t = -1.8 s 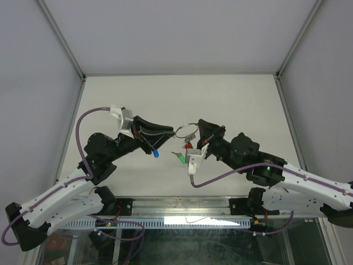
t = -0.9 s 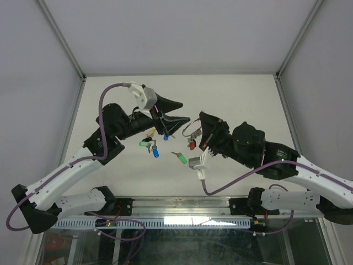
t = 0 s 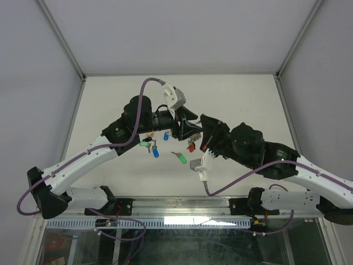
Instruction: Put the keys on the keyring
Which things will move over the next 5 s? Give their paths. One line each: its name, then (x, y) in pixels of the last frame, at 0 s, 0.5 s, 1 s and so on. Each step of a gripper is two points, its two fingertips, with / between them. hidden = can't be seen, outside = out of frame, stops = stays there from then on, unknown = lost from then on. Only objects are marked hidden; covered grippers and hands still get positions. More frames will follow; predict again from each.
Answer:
metal keyring with tagged keys: (193, 134) (191, 133) (192, 133) (192, 130) (188, 131) (179, 131) (177, 136) (175, 133) (177, 132) stops
robot's left gripper: (199, 118)/(203, 129) (198, 118)/(203, 127) (201, 122)/(203, 126) (201, 122)/(202, 123) (196, 124)/(196, 125) (185, 123)/(186, 124) (183, 128)/(184, 129) (179, 122)/(180, 124) (182, 123)/(183, 124) stops
robot's right gripper: (201, 117)/(201, 117) (199, 118)/(199, 118) (199, 119)/(199, 119) (201, 121)/(199, 119) (208, 123)/(206, 117) (206, 117)/(217, 106) (196, 110)/(204, 106) (206, 133)/(212, 124) (200, 136)/(204, 127) (187, 140)/(190, 133) (184, 138)/(186, 133)

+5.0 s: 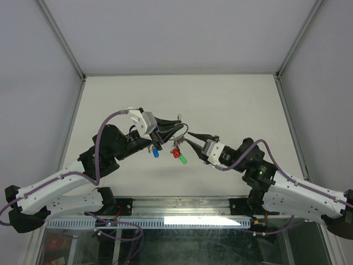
metal keyring with tagged keys: (178, 134) (177, 133) (175, 134) (175, 134) (175, 134) (175, 134) (176, 133) (176, 133) (181, 133) (185, 135) (194, 131)
robot's left gripper: (183, 123)/(183, 125) (183, 123)/(184, 125) (183, 123)/(184, 125) (183, 123)/(184, 125) (183, 123)/(184, 125) (183, 123)/(184, 125) (183, 123)/(184, 125) (183, 123)/(184, 125) (183, 124)/(184, 125) (176, 120)/(182, 129) (179, 116)/(187, 129)
robot's right gripper: (184, 138)/(186, 133) (182, 139)/(185, 133) (179, 141)/(182, 133) (178, 139)/(181, 132) (177, 140)/(180, 132) (177, 136)/(180, 131) (177, 134)/(180, 129) (179, 131)/(179, 130) (186, 130)/(186, 130) (196, 123)/(196, 123) (201, 114)/(201, 114)

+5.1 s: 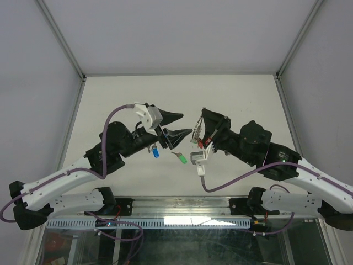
metal keyring with tagged keys: (197, 129) (197, 131) (197, 134) (196, 133) (194, 133) (192, 133) (192, 132) (191, 132) (187, 132) (182, 132) (179, 132)
robot's left gripper: (184, 116)/(192, 129) (184, 113)/(193, 127) (195, 110)/(204, 124) (195, 117)/(200, 126) (191, 121)/(195, 127) (198, 121)/(202, 127) (201, 123)/(203, 126) (201, 124)/(202, 125) (193, 124)/(193, 125) (187, 123)/(188, 124) (184, 126)/(185, 127)
robot's right gripper: (202, 110)/(202, 110) (202, 113)/(202, 113) (201, 114)/(201, 114) (201, 116)/(201, 116) (201, 116)/(201, 116) (199, 116)/(199, 116) (198, 116)/(198, 116) (201, 118)/(200, 116) (208, 120)/(209, 114) (202, 101)/(213, 92) (187, 110)/(195, 106)

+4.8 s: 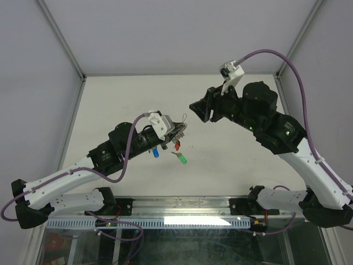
metal keyring with tagged keys: (179, 132) (178, 132) (178, 132) (186, 136) (184, 128) (183, 129) (185, 129) (184, 150) (185, 168) (185, 173) (185, 173)
robot's left gripper: (185, 125)/(185, 126) (185, 126)/(185, 127) (186, 126)/(186, 127) (183, 119)/(188, 128) (184, 113)/(192, 124) (183, 111)/(188, 117) (188, 114)/(189, 115) (188, 118)/(189, 119) (184, 122)/(184, 123) (175, 122)/(177, 125) (167, 151)/(172, 156)
robot's right gripper: (190, 105)/(199, 100) (184, 116)/(191, 112) (184, 117)/(185, 116) (186, 116)/(186, 116) (187, 109)/(187, 109) (187, 109)/(187, 109) (187, 109)/(187, 109) (187, 109)/(191, 107) (196, 112)/(203, 110) (200, 140)/(209, 138) (200, 146)/(209, 145)

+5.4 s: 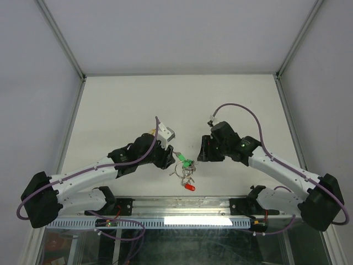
metal keyring with tagged keys: (185, 173) (185, 173) (185, 173) (185, 173) (184, 173) (183, 173) (183, 173) (183, 173) (183, 173) (187, 175) (195, 169)
robot's left gripper: (169, 156)/(175, 161) (168, 154)/(174, 159) (165, 151)/(171, 156) (164, 151)/(170, 156) (164, 151)/(170, 156) (164, 151)/(170, 156) (160, 146)/(167, 152) (147, 136)/(155, 141) (147, 137)/(156, 141) (146, 136)/(157, 141) (151, 135)/(167, 142)
robot's right gripper: (198, 159)/(205, 159) (193, 159)/(199, 159) (186, 163)/(192, 163) (187, 166)/(191, 166) (188, 166)/(190, 166) (190, 161)/(190, 161) (187, 165)/(196, 164) (184, 169)/(191, 167) (186, 170)/(192, 168) (188, 168)/(190, 168) (196, 159)/(196, 159)

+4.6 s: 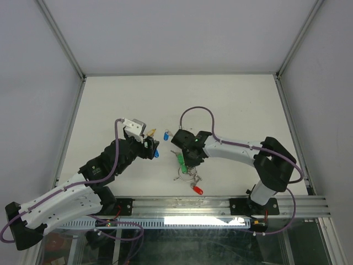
metal keyring with tagged keys: (188, 176) (197, 167) (196, 157) (196, 151) (196, 152) (194, 153) (193, 154) (193, 155) (192, 155) (192, 153) (190, 150)
robot's left gripper: (145, 135)/(158, 142) (154, 136)/(169, 143) (165, 128)/(181, 140) (180, 132)/(192, 153) (189, 135)/(198, 154) (196, 139)/(201, 151) (199, 143)/(201, 149) (200, 146)/(202, 150) (201, 147)/(201, 149) (197, 144)/(197, 146) (195, 143)/(196, 144)
robot's right gripper: (191, 166)/(191, 166) (197, 158)/(197, 158) (200, 147)/(200, 147) (204, 145)/(204, 145) (203, 147)/(203, 147) (202, 149)/(202, 149) (201, 150)/(201, 150) (202, 151)/(202, 151) (200, 152)/(203, 150) (205, 143)/(211, 139) (200, 139)/(206, 136)

